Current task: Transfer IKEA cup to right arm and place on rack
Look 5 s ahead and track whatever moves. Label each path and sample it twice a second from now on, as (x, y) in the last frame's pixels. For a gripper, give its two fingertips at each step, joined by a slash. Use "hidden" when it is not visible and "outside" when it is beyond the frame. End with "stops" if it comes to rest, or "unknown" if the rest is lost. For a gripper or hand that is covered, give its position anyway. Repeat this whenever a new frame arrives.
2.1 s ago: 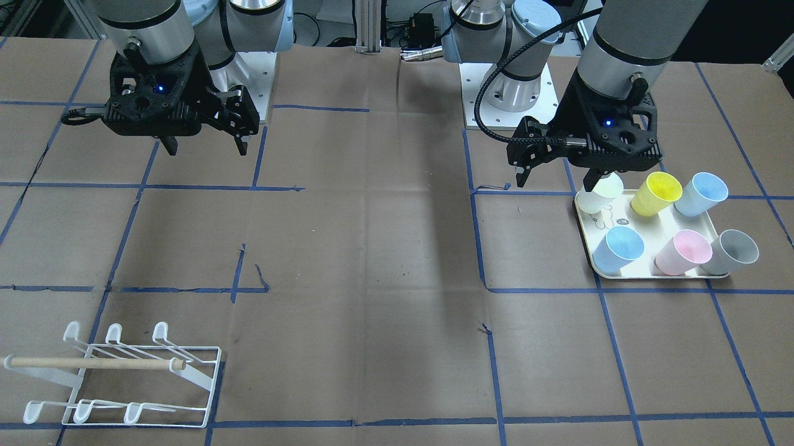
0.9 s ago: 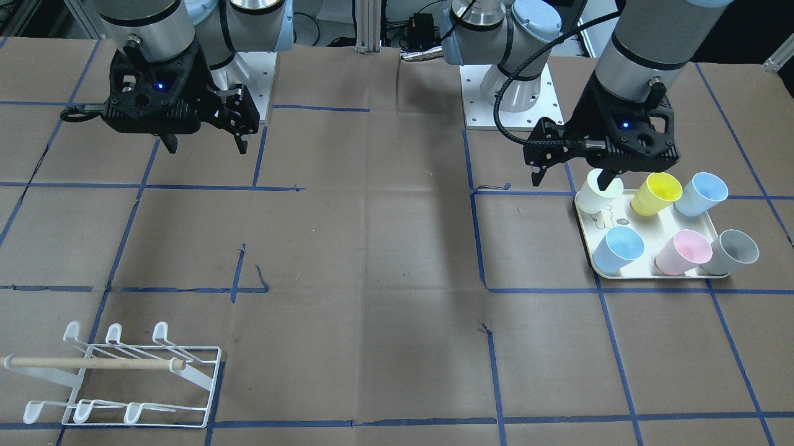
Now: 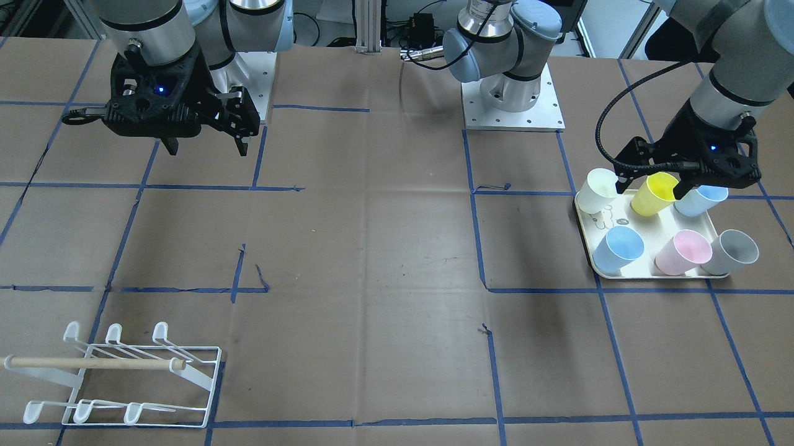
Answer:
light blue cup: (618, 249) (618, 249) (618, 249) (618, 249) (621, 250) (627, 252) (638, 256) (675, 270) (704, 283) (632, 277) (559, 271)
robot's left gripper: (672, 196)/(619, 191) (654, 211)/(606, 206) (634, 227)/(590, 225) (622, 237)/(580, 236) (620, 240)/(580, 239) (624, 243)/(598, 244) (624, 248)/(623, 248) (672, 246)/(671, 246) (688, 269)/(687, 269) (632, 304)/(631, 303) (548, 270)/(546, 269)
robot's right gripper: (242, 150)/(179, 150) (242, 150)/(180, 149) (249, 157)/(188, 153) (287, 166)/(238, 160) (315, 172)/(284, 165) (326, 177)/(310, 169) (331, 178)/(322, 171) stops

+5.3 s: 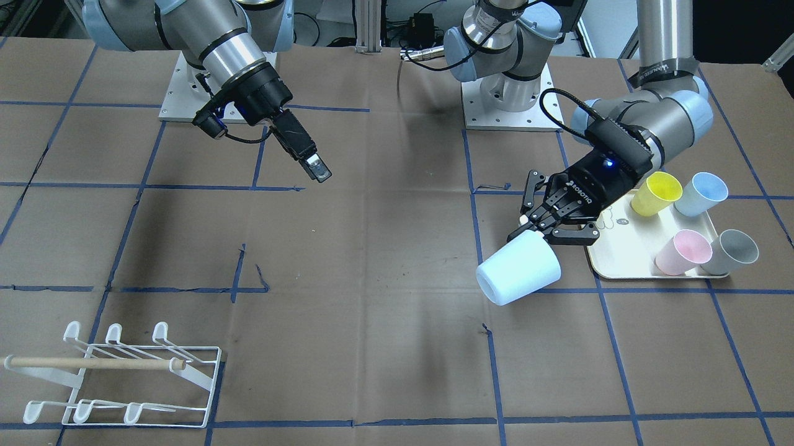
light blue cup: (519, 268) (463, 283) (425, 284) (402, 274) (379, 263) (368, 258) stops
robot's left gripper: (511, 247)/(510, 246) (459, 255)/(458, 254) (410, 268)/(410, 267) (386, 252)/(385, 251) (371, 237)/(371, 236) (368, 233)/(367, 232) stops
robot's right gripper: (325, 178)/(319, 175) (321, 161)/(315, 171) (321, 169)/(315, 176) (321, 200)/(315, 201) (317, 225)/(311, 225) (325, 251)/(323, 244) (341, 260)/(339, 250) (350, 260)/(347, 249) (358, 266)/(354, 254) (363, 272)/(358, 259) (369, 274)/(364, 265)

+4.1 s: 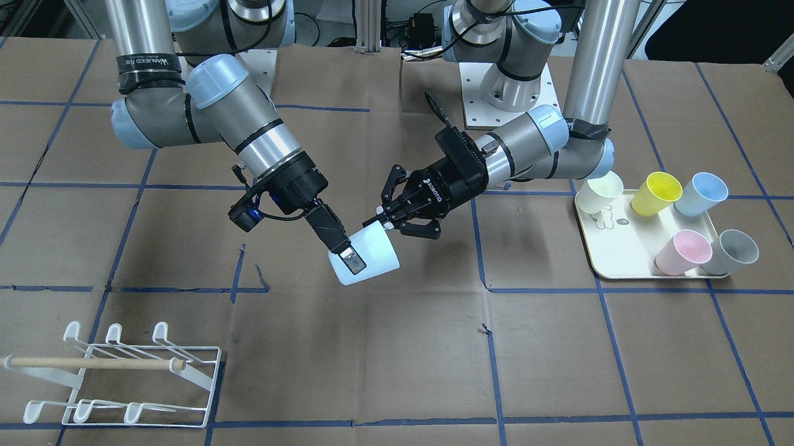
light blue cup: (365, 254) (365, 254) (365, 254) (358, 258) (347, 264) (337, 271) (260, 316) (157, 377) (114, 405) (100, 416) (105, 419)
robot's left gripper: (364, 231)/(364, 230) (364, 231)/(363, 229) (364, 231)/(363, 229) (369, 237)/(365, 229) (386, 253)/(367, 225) (459, 262)/(420, 214) (523, 288)/(477, 240) (553, 353)/(499, 321) (564, 335)/(506, 331) (566, 224)/(509, 225) (565, 166)/(507, 165)
robot's right gripper: (360, 267)/(355, 255) (365, 273)/(359, 260) (369, 274)/(365, 264) (369, 274)/(365, 264) (368, 276)/(364, 266) (340, 292)/(334, 285) (269, 322)/(244, 328) (185, 382)/(135, 393) (115, 437)/outside (114, 440)/outside (129, 434)/(79, 441)

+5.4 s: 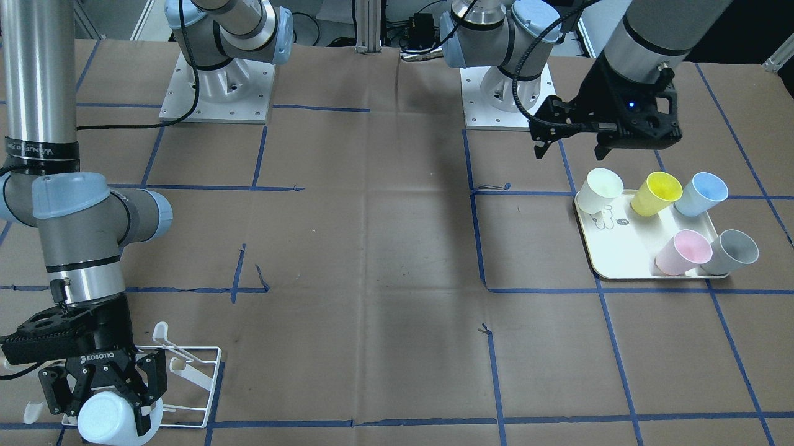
light blue cup: (119, 418) (143, 416) stops
white cup: (599, 191) (599, 191) (599, 191) (599, 191) (599, 191) (599, 191) (601, 192) (613, 198) (634, 225) (661, 260) (617, 269)
robot's left gripper: (593, 156)/(538, 155) (634, 141)/(588, 141) (641, 142)/(598, 143) (624, 164)/(584, 166) (607, 179)/(569, 181) (606, 184)/(571, 186) (596, 183)/(583, 184) (599, 185)/(598, 185) (629, 198)/(628, 197) (650, 237)/(649, 237) (610, 281)/(609, 280)
robot's right gripper: (141, 432)/(92, 439) (150, 426)/(83, 435) (141, 427)/(71, 437) (115, 402)/(32, 415) (138, 348)/(65, 360) (200, 302)/(156, 311) (264, 254)/(248, 269) (277, 258)/(272, 266) (282, 270)/(277, 276) stops

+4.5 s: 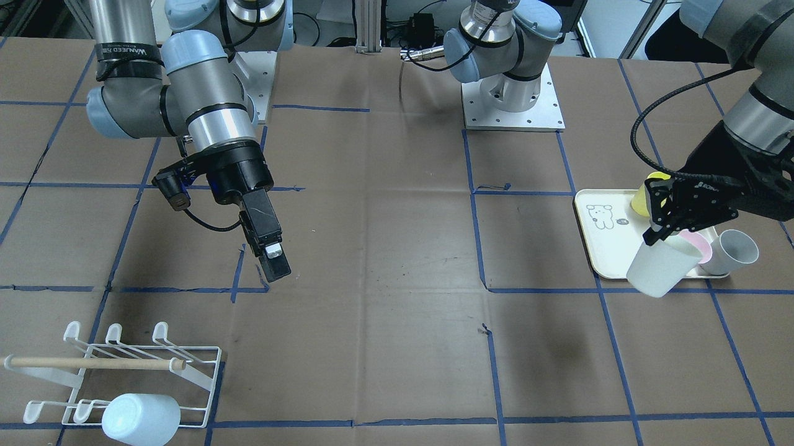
white cup: (664, 264) (613, 270) (561, 276) (509, 281) (433, 274) (397, 269) (385, 265) (377, 261) stops
robot's left gripper: (647, 242)/(646, 242) (604, 283)/(603, 283) (550, 266)/(549, 265) (500, 253)/(499, 252) (432, 247)/(432, 246) (383, 245)/(382, 244) (378, 239)/(377, 238) stops
robot's right gripper: (281, 274)/(276, 278) (281, 276)/(276, 278) (280, 275)/(275, 278) (277, 269)/(272, 276) (277, 263)/(272, 274) (292, 262)/(285, 271) (300, 274)/(299, 275) (325, 277)/(321, 272) (346, 272)/(338, 268) (360, 268)/(350, 264) (370, 275)/(358, 271)

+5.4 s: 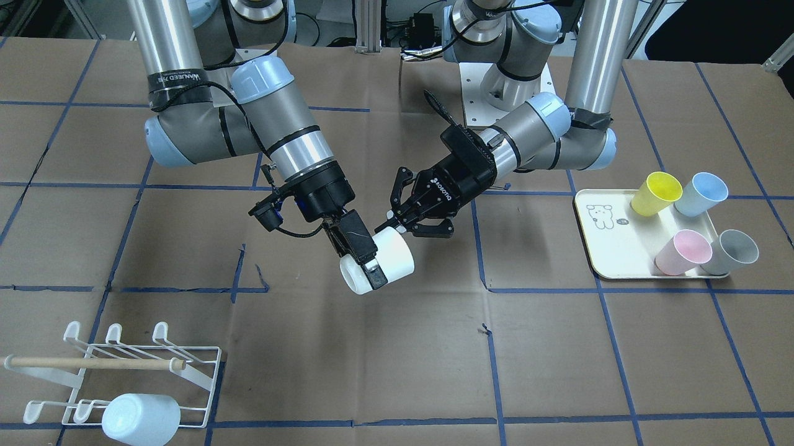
white cup: (377, 261) (378, 259) (378, 257) (376, 259) (372, 262) (334, 277) (215, 320) (96, 363) (21, 394) (19, 403) (18, 412)
robot's left gripper: (377, 237)/(376, 236) (376, 237)/(375, 236) (378, 239)/(375, 235) (390, 249)/(374, 230) (425, 259)/(387, 217) (490, 260)/(449, 217) (541, 307)/(493, 267) (567, 361)/(513, 340) (560, 318)/(505, 314) (572, 242)/(516, 241) (576, 193)/(518, 192)
robot's right gripper: (379, 283)/(366, 277) (383, 288)/(372, 283) (385, 285)/(372, 283) (386, 284)/(372, 282) (386, 285)/(373, 282) (355, 305)/(341, 305) (227, 353)/(200, 356) (86, 383)/(35, 390) outside outside outside

